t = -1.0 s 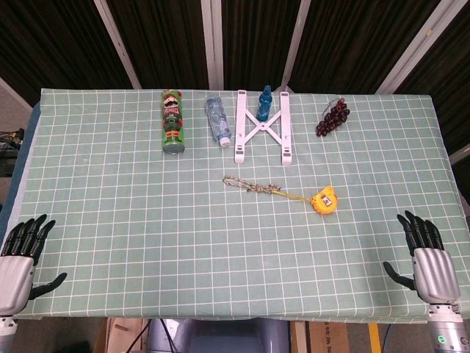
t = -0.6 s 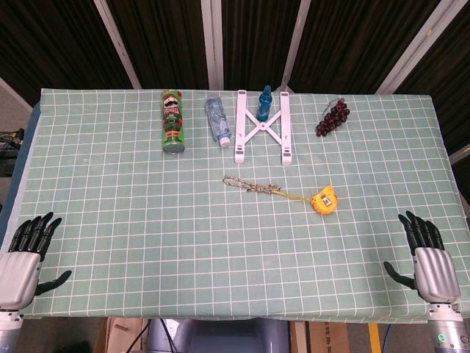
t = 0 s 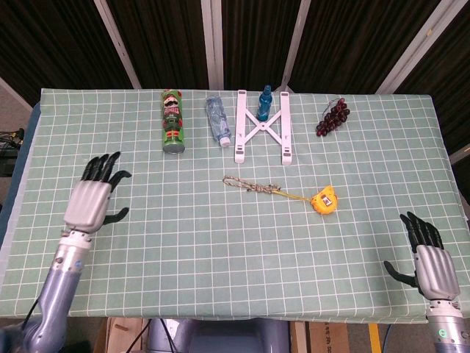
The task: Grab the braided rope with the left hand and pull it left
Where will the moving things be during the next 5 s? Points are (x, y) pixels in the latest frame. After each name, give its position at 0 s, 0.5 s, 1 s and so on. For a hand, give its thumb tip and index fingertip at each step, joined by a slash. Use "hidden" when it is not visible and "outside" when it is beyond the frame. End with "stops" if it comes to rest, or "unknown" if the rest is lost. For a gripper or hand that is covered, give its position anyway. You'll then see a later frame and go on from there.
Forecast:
braided rope: (252, 186) (252, 186) (252, 186) (252, 186) (252, 186) (252, 186) (253, 187) (253, 189) (254, 190) (250, 189) (227, 184)
yellow tape measure: (324, 201) (324, 201) (324, 201) (324, 201) (324, 201) (324, 201) (324, 201) (324, 201) (324, 201) (319, 200) (292, 199)
left robot hand: (128, 209)/(131, 175) (189, 187)/(193, 166) (214, 187)/(218, 173) (228, 187)/(231, 178) (234, 188)/(236, 181) (236, 188)/(238, 183) (236, 188)/(238, 185) (236, 189)/(238, 186) (236, 188)/(238, 185) (232, 185)/(234, 182) (206, 180)/(207, 176)
right robot hand: (385, 262)/(400, 215) (385, 261)/(402, 215) (386, 260)/(405, 215) (389, 260)/(408, 214) stops

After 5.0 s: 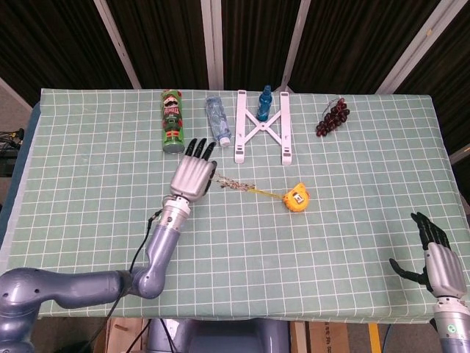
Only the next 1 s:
braided rope: (231, 184) (163, 183) (121, 208)
yellow tape measure: (296, 199) (230, 200) (192, 202)
left robot hand: (210, 180)/(211, 176) (144, 180)/(145, 176) (101, 208)/(101, 180)

